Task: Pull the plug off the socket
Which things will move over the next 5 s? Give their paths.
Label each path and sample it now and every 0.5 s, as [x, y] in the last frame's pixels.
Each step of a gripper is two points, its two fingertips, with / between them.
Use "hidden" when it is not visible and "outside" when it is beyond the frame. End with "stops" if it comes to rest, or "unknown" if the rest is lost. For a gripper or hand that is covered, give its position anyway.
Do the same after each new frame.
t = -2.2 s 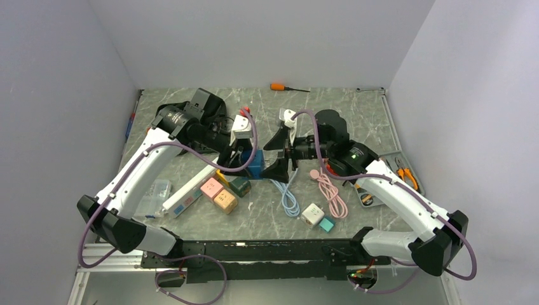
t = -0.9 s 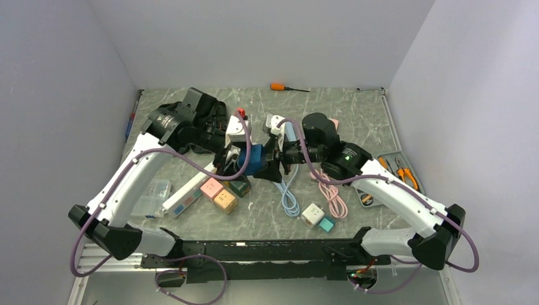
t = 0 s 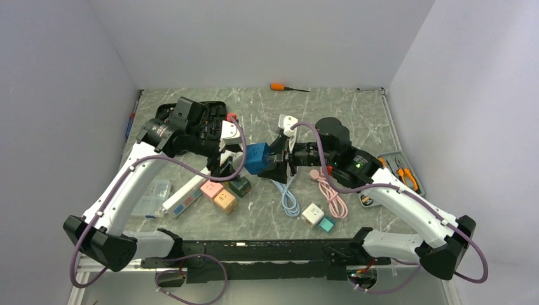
blue cube socket: [257, 158] [257, 159] [257, 159] [254, 159] [251, 168] [250, 169] [249, 163] [249, 163] [249, 169] [251, 168] [253, 166]
robot's left gripper: [243, 153]/[242, 179] [247, 162]/[247, 168] [247, 165]/[246, 168] [244, 161]/[244, 165] [240, 167]/[240, 171] [239, 164]/[239, 169] [238, 160]/[238, 164] [238, 161]/[238, 165] [238, 167]/[238, 171] [237, 168]/[237, 172] [238, 172]/[237, 176]
robot's right gripper: [258, 173]/[261, 155] [257, 174]/[261, 156] [258, 175]/[261, 158] [256, 183]/[261, 158] [262, 172]/[269, 143] [258, 176]/[263, 148] [253, 168]/[262, 140] [241, 168]/[255, 142] [241, 179]/[250, 151] [247, 179]/[255, 152] [248, 183]/[253, 154]

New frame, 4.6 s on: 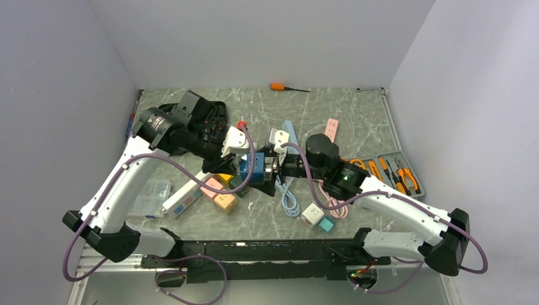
blue cube socket: [252, 167] [253, 166] [256, 167] [259, 169] [270, 168] [296, 147] hidden [313, 156] stops
flat white plug adapter: [238, 166] [239, 166] [241, 166] [244, 167] [235, 162] [245, 151] hidden hidden [289, 173] [297, 179] [303, 189]
robot's left gripper: [238, 170]/[237, 174] [238, 173]/[237, 177] [237, 173]/[237, 177] [241, 172]/[241, 176] [226, 167]/[227, 170] [233, 161]/[234, 164] [266, 160]/[266, 163] [282, 173]/[283, 175] [288, 177]/[290, 179] [301, 179]/[302, 181] [303, 184]/[311, 196]
robot's right gripper: [247, 182]/[254, 154] [247, 183]/[252, 155] [244, 184]/[247, 165] [249, 183]/[254, 165] [257, 184]/[263, 166] [292, 152]/[306, 146] [306, 157]/[321, 158] [305, 158]/[319, 161] [307, 146]/[328, 153] [319, 136]/[342, 146] [332, 140]/[354, 151]

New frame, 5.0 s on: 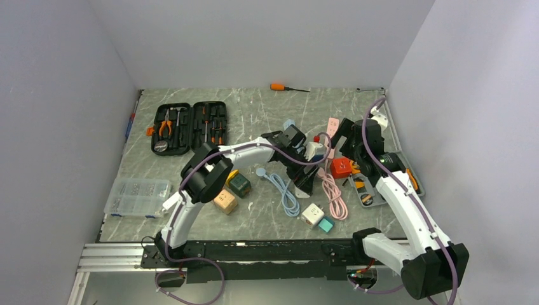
long white power strip: [199, 183] [199, 183] [199, 183] [199, 183] [199, 183] [200, 183] [209, 182] [219, 181] stops
pink cube socket: hidden [211, 189] [211, 189] [211, 189] [211, 189] [212, 189] [221, 190] [231, 190] [232, 190] [231, 193] [230, 195]
tan cube socket: [225, 201] [225, 201] [225, 201] [225, 201] [225, 201] [225, 202] [232, 203] [241, 204] [242, 205] [240, 208] [239, 210]
yellow cube socket: [227, 173] [227, 173] [227, 173] [227, 173] [227, 173] [228, 173] [237, 175] [249, 175] [250, 176] [250, 180] [249, 181]
dark green cube socket: [239, 185] [239, 185] [239, 185] [239, 185] [239, 185] [240, 186] [249, 188] [259, 189] [260, 191] [258, 194] [257, 196]
robot's left gripper: [304, 183]/[312, 195] [271, 151]/[278, 165] [200, 121]/[209, 133] [175, 140]/[190, 147] [178, 177]/[195, 190] [179, 183]/[194, 197] [198, 191]/[203, 196] [210, 187]/[214, 192] stops
robot's right gripper: [332, 140]/[355, 151] [330, 139]/[352, 150] [296, 139]/[319, 144] [264, 143]/[288, 140] [255, 157]/[279, 152] [274, 161]/[299, 157] [276, 169]/[300, 164] [270, 173]/[294, 168] [246, 174]/[268, 166] [239, 176]/[261, 167] [238, 185]/[259, 175]

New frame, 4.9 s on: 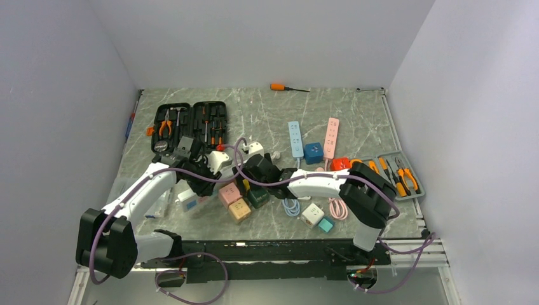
long white power strip: [217, 182] [214, 180] [214, 179] [200, 169] [199, 169] [198, 175] [196, 178] [198, 179] [202, 173] stops
pink cube socket: [230, 195] [227, 194] [227, 191] [212, 174] [212, 175] [213, 183] [210, 185] [213, 187] [216, 183] stops
tan cube socket: [239, 210] [235, 209] [236, 206] [224, 186] [223, 187] [224, 197] stops
robot's left gripper: [207, 188]/[211, 194] [205, 187]/[209, 192] [203, 185]/[207, 190] [189, 174]/[195, 178] [189, 175]/[195, 179] [190, 180]/[195, 185] [186, 182]/[193, 187] [190, 184]/[196, 189] [194, 181]/[199, 186] stops
robot's right gripper: [238, 185]/[259, 175] [236, 183]/[254, 174] [236, 182]/[249, 174] [241, 189]/[253, 179] [246, 197]/[259, 179] [229, 187]/[244, 168] [208, 198]/[224, 179] [219, 195]/[236, 176] [253, 167]/[272, 156] [233, 190]/[251, 173] [221, 181]/[239, 163]

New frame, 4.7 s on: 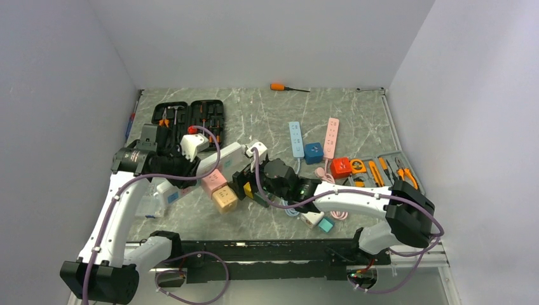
long white power strip: [201, 171] [201, 171] [201, 171] [200, 172] [203, 178] [208, 182] [203, 176] [190, 170] [192, 169] [205, 150] [235, 140]
pink cube socket: [214, 182] [215, 181] [215, 180] [216, 182] hidden hidden hidden hidden hidden hidden [236, 211]
tan cube socket: [224, 199] [226, 198] [229, 197] [230, 198] [233, 203] [239, 207] [242, 208] [238, 206] [249, 220] stops
robot's left gripper: [191, 177]/[197, 182] [193, 176]/[198, 181] [192, 176]/[198, 181] [191, 176]/[197, 181] [191, 178]/[197, 183] [197, 188]/[202, 193] [201, 186]/[206, 191] [177, 171]/[184, 177] [182, 171]/[188, 177] [194, 151]/[200, 157] [225, 141]/[229, 147]
robot's right gripper: [227, 184]/[246, 167] [211, 185]/[228, 166] [203, 191]/[219, 173] [203, 187]/[214, 175] [204, 189]/[215, 177] [213, 200]/[223, 188] [218, 198]/[229, 187] [213, 197]/[225, 186] [230, 220]/[239, 206] [223, 225]/[236, 203] [243, 188]/[262, 172]

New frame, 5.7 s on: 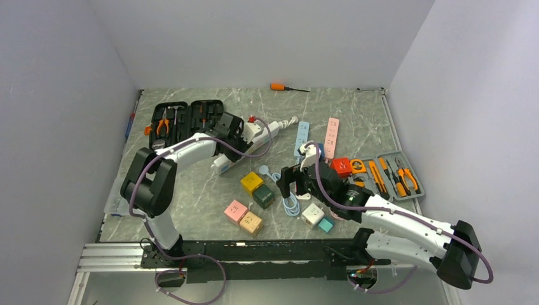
pink cube socket: [236, 211] [236, 211] [236, 211] [236, 211] [233, 217] hidden [232, 212] [232, 212] [232, 212] [232, 212] [240, 223]
tan cube socket: [250, 223] [250, 223] [250, 223] [250, 223] [234, 234] [225, 231] [225, 230] stops
robot's left gripper: [236, 152]/[241, 158] [230, 155]/[243, 170] [200, 151]/[215, 171] [188, 168]/[203, 190] [179, 167]/[196, 187] [174, 164]/[192, 184] [170, 163]/[189, 182] [171, 165]/[189, 184] [171, 166]/[189, 185] [168, 168]/[187, 186] [165, 167]/[185, 183]
robot's right gripper: [278, 181]/[300, 172] [280, 185]/[302, 176] [269, 206]/[284, 196] [267, 222]/[276, 213] [246, 229]/[252, 221] [233, 232]/[240, 221] [221, 202]/[233, 188] [233, 194]/[243, 185] [237, 195]/[248, 185] [215, 198]/[219, 192] [238, 206]/[241, 202]

